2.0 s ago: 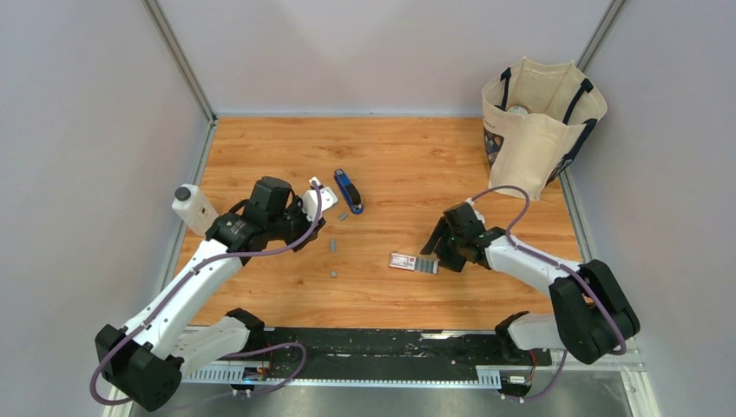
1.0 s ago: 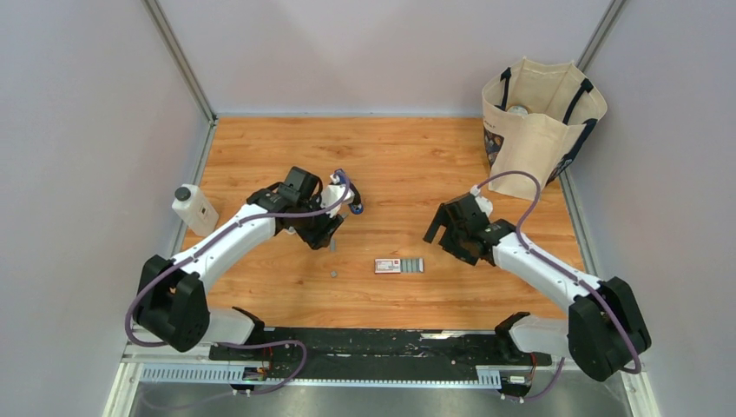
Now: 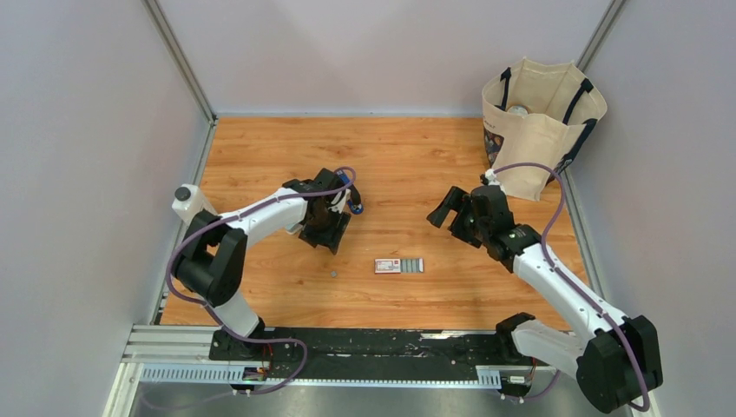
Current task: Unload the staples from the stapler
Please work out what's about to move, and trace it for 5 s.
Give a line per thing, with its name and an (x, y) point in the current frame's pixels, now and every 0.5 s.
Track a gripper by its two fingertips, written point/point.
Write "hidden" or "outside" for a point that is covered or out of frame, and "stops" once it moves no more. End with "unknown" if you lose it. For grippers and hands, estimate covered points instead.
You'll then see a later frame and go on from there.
grey staple strip: hidden (332, 245) (332, 245) (339, 240) (349, 200) (371, 178) stops
robot's left gripper: (317, 246)/(336, 252) (323, 243)/(340, 248) (330, 243)/(339, 246) (338, 242)/(338, 243) (353, 185)/(354, 185) (374, 175)/(375, 175) (373, 173)/(374, 172) (372, 176)/(372, 175) stops
robot's right gripper: (429, 218)/(455, 231) (426, 221)/(453, 233) (426, 221)/(453, 232) (424, 222)/(450, 233) (409, 197)/(434, 200) (394, 183)/(407, 178) (369, 193)/(378, 186) (359, 186)/(365, 183) (360, 183)/(362, 182) (364, 187)/(366, 186) (370, 190)/(371, 189)

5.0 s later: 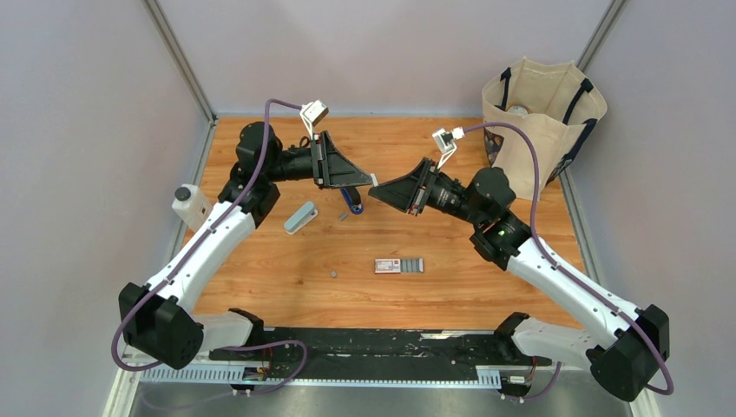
grey staple strip: (374, 180) (371, 185) (367, 187) (364, 189) (364, 190) stops

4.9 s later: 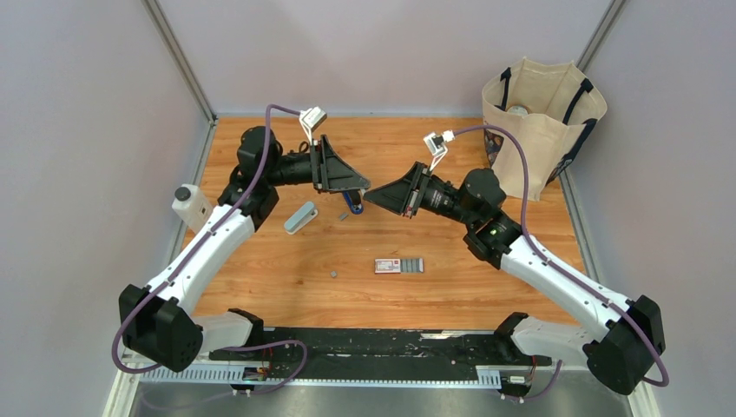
grey staple strip: (363, 194) (373, 206) hidden hidden hidden hidden hidden hidden hidden hidden hidden
robot's left gripper: (367, 184)/(370, 182) (327, 163)/(342, 162) (313, 201)/(332, 207) (310, 213)/(327, 222) stops
robot's right gripper: (365, 194)/(365, 194) (376, 213)/(378, 213) (398, 243)/(401, 243) (404, 257)/(408, 257) (406, 264)/(409, 264) stops

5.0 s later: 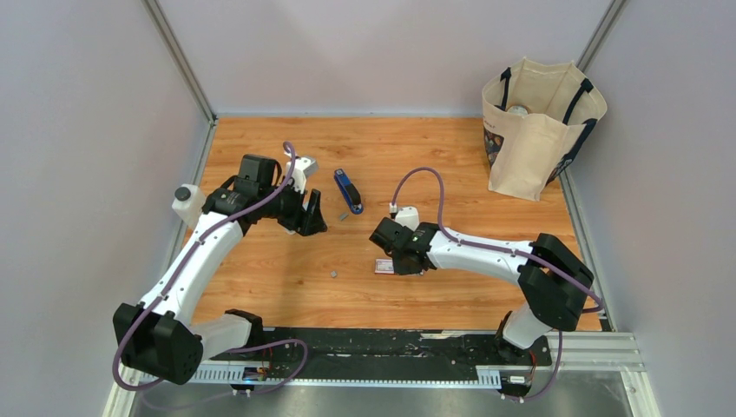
robot's left gripper: (310, 218)/(327, 228) (310, 218)/(327, 228) (310, 218)/(327, 228) (309, 218)/(327, 228) (310, 218)/(327, 228) (310, 219)/(327, 229) (310, 220)/(327, 230) (309, 220)/(326, 230) (309, 221)/(326, 231) (317, 217)/(334, 231) (334, 202)/(348, 215)
robot's right gripper: (405, 268)/(408, 268) (406, 271)/(409, 271) (408, 273)/(411, 272) (406, 272)/(410, 271) (404, 269)/(409, 268) (402, 267)/(410, 266) (413, 281)/(413, 281) (407, 276)/(407, 276) (405, 273)/(405, 273) (397, 255)/(407, 254) (415, 242)/(427, 241)

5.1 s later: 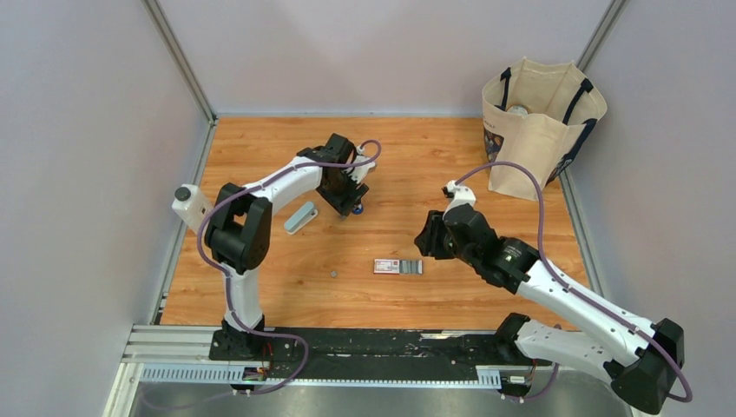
short grey staple strip: (343, 215) (343, 215) (343, 215) hidden (343, 215) (343, 215) (343, 215) (344, 215) (351, 209) (368, 217) (421, 262)
robot's left gripper: (335, 202)/(349, 215) (341, 202)/(353, 214) (343, 204)/(354, 216) (338, 212)/(350, 224) (343, 208)/(352, 218) (345, 209)/(354, 219) (344, 212)/(353, 221) (347, 215)/(350, 218) (351, 213)/(353, 216) (367, 193)/(370, 196) (376, 199)/(377, 200)
robot's right gripper: (417, 241)/(428, 240) (418, 235)/(429, 234) (416, 238)/(427, 237) (416, 238)/(426, 237) (416, 238)/(424, 237) (416, 238)/(423, 237) (417, 237)/(423, 237) (417, 237)/(423, 237) (415, 232)/(422, 232) (395, 213)/(406, 210) (396, 210)/(403, 204)

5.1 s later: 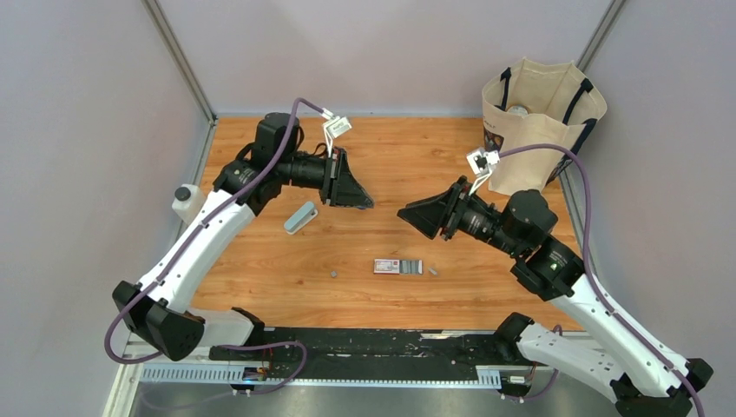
short grey staple strip: (434, 272) (437, 273) (437, 273) (437, 273) hidden hidden hidden hidden hidden (385, 166) (380, 166)
robot's left gripper: (373, 202)/(374, 203) (372, 232)/(377, 250) (419, 241)/(420, 259) (439, 256)/(439, 275) (443, 267)/(443, 285) (444, 266)/(443, 280) (442, 267)/(441, 279) (441, 272)/(441, 274) (430, 222)/(430, 224) (390, 155)/(391, 157) (384, 156)/(385, 156)
robot's right gripper: (399, 211)/(407, 205) (450, 202)/(466, 205) (508, 188)/(526, 194) (500, 194)/(519, 199) (505, 199)/(524, 203) (506, 202)/(523, 205) (507, 202)/(524, 205) (508, 202)/(523, 205) (510, 190)/(526, 193) (451, 176)/(470, 174) (402, 175)/(413, 168)

